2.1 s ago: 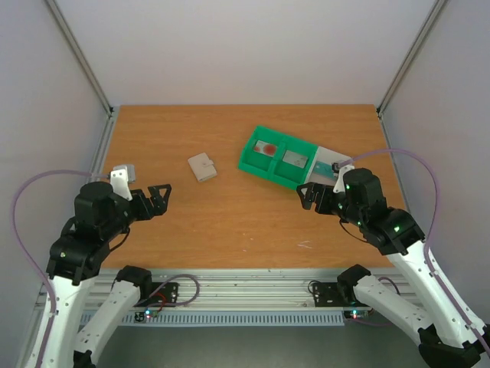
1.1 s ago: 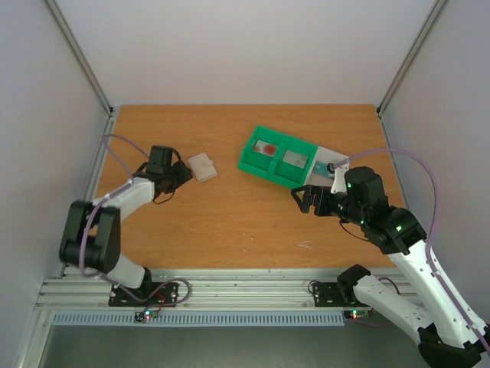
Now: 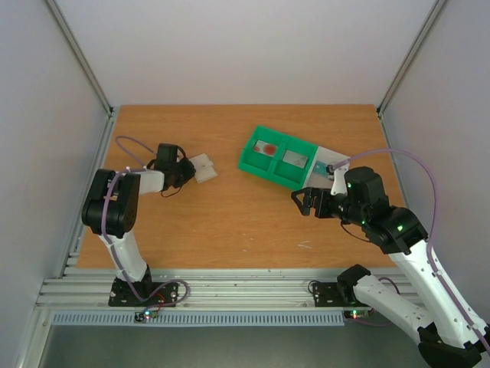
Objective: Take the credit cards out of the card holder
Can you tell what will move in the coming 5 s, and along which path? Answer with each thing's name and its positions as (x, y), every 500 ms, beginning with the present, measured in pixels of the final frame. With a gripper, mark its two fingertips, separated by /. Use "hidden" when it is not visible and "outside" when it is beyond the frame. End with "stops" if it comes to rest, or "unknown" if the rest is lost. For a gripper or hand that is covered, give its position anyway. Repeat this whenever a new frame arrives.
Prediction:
beige card holder: (203, 168) (208, 183) (218, 212) (232, 228) (237, 228) stops
robot's left gripper: (194, 172)/(195, 172) (197, 181)/(197, 181) (208, 213)/(208, 213) (223, 233)/(226, 231) (218, 228)/(225, 223) (203, 228)/(212, 223) (200, 232)/(210, 227) (200, 233)/(209, 227) (200, 233)/(209, 227) (201, 234)/(210, 228) (209, 234)/(217, 228)
robot's right gripper: (292, 203)/(317, 190) (292, 209)/(316, 198) (287, 218)/(304, 212) (269, 232)/(282, 226) (250, 238)/(259, 231) (241, 232)/(249, 226) (237, 229)/(244, 224) (238, 229)/(244, 224) (240, 228)/(244, 224) (247, 228)/(247, 228) (247, 230)/(247, 230)

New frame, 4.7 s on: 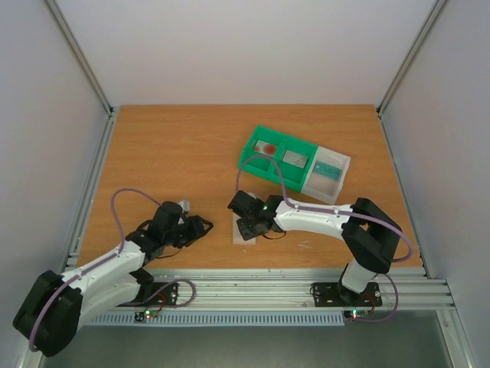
beige card holder: (244, 228) (237, 229) (225, 226) (220, 224) (219, 224) (221, 227) (227, 229) (232, 229) (232, 228) (233, 228) (237, 229)
robot's left gripper: (204, 233)/(212, 227) (214, 233)/(223, 228) (213, 233)/(224, 227) (206, 229)/(219, 224) (202, 229)/(216, 225) (207, 227)/(220, 223) (201, 232)/(214, 228) (206, 233)/(217, 230) (214, 230)/(223, 226) (212, 229)/(221, 225) (215, 232)/(221, 230)
robot's right gripper: (249, 229)/(249, 229) (243, 229)/(243, 229) (230, 225)/(230, 225) (225, 220)/(225, 220) (227, 220)/(227, 220) (224, 216)/(224, 216) (257, 224)/(257, 224) (265, 231)/(269, 229) (250, 223)/(256, 219) (238, 223)/(242, 220) (247, 235)/(251, 232)

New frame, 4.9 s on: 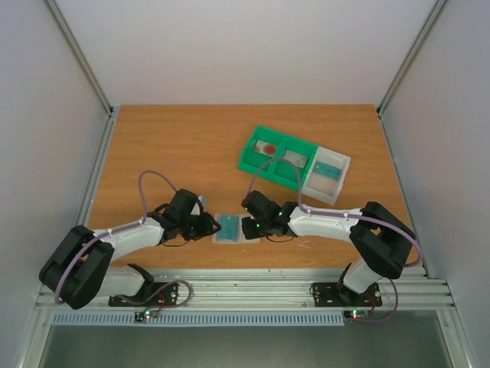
beige card holder: (237, 228) (243, 232) stops
teal VIP card: (227, 228) (236, 232) (237, 232) (237, 232) (237, 232) (236, 232) (234, 232) (234, 232) (234, 232) (236, 231) (238, 231)
robot's left gripper: (214, 232)/(220, 229) (222, 239)/(225, 237) (222, 228)/(228, 226) stops
robot's right gripper: (244, 232)/(248, 229) (255, 239)/(258, 236) (245, 232)/(250, 229) (242, 230)/(246, 228) (242, 227)/(246, 225) (243, 226)/(245, 225) (245, 227)/(248, 226) (242, 230)/(245, 229) (240, 228)/(242, 228) (242, 227)/(243, 226) (245, 226)/(246, 226)

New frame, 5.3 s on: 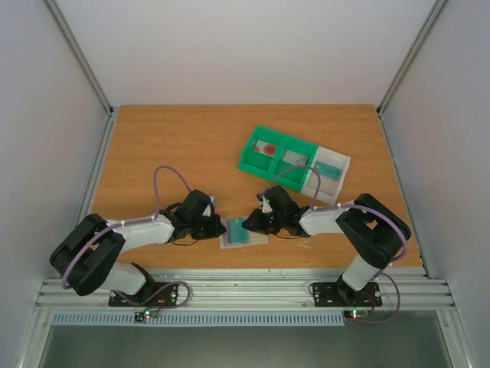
teal VIP card: (239, 231) (239, 231) (243, 231) (248, 230) (256, 233) (246, 240) (243, 241) (240, 236) (228, 219) (226, 204) (227, 198)
robot's left gripper: (223, 231)/(224, 231) (223, 231)/(224, 231) (223, 230)/(225, 230) (221, 231)/(226, 230) (216, 222)/(228, 222) (223, 226)/(232, 228) (233, 232)/(235, 232) (232, 228)/(232, 228) (218, 214)/(218, 214) (213, 200)/(213, 200) (215, 196)/(215, 196)
robot's right gripper: (243, 227)/(246, 227) (243, 227)/(244, 227) (248, 226)/(249, 226) (254, 225)/(254, 225) (259, 227)/(259, 227) (250, 234)/(250, 234) (246, 234)/(246, 234) (248, 232)/(250, 229) (246, 228)/(252, 225) (232, 226)/(236, 225) (231, 219)/(234, 219)

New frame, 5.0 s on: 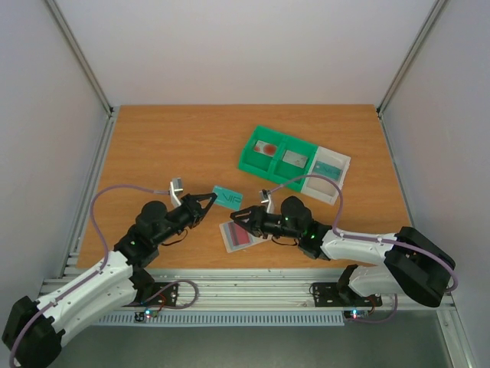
teal VIP card: (227, 198) (226, 198) (225, 198) (226, 199) (226, 199) (234, 197) (249, 192) (284, 175) (318, 168) (325, 169) (326, 168)
robot's left gripper: (215, 196)/(215, 196) (214, 197)/(214, 197) (213, 197)/(213, 197) (214, 198)/(214, 198) (214, 198)/(214, 198) (213, 203)/(216, 197) (196, 210)/(212, 200) (188, 215)/(212, 214) (187, 216)/(211, 220) stops
robot's right gripper: (231, 219)/(235, 219) (233, 215)/(237, 215) (237, 214)/(241, 215) (238, 213)/(243, 213) (235, 210)/(238, 210) (236, 209)/(236, 209) (256, 201)/(256, 201) (291, 178)/(291, 178) (323, 170)/(323, 170) (331, 168)/(331, 168) (328, 165)/(328, 165)

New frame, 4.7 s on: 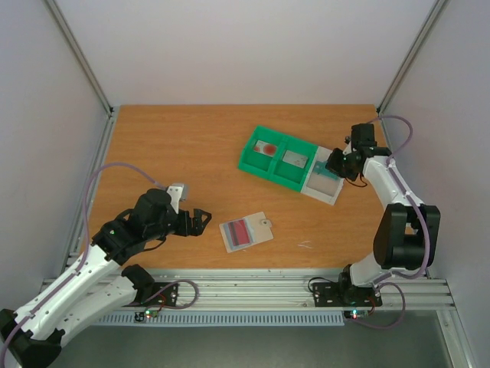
robot's left gripper: (185, 214)/(210, 219) (185, 214)/(210, 218) (186, 214)/(210, 218) (186, 215)/(211, 218) (186, 215)/(211, 219) (185, 215)/(210, 219) (187, 217)/(212, 220) (194, 221)/(216, 222) (199, 228)/(219, 227) (201, 230)/(221, 228) (205, 233)/(225, 230)
robot's right gripper: (329, 168)/(329, 168) (327, 164)/(327, 164) (325, 162)/(325, 162) (324, 161)/(325, 161) (327, 159)/(328, 159) (331, 158)/(334, 159) (328, 161)/(333, 162) (294, 185)/(299, 185) (268, 212)/(273, 209) (261, 219)/(266, 216) (254, 229)/(258, 226)

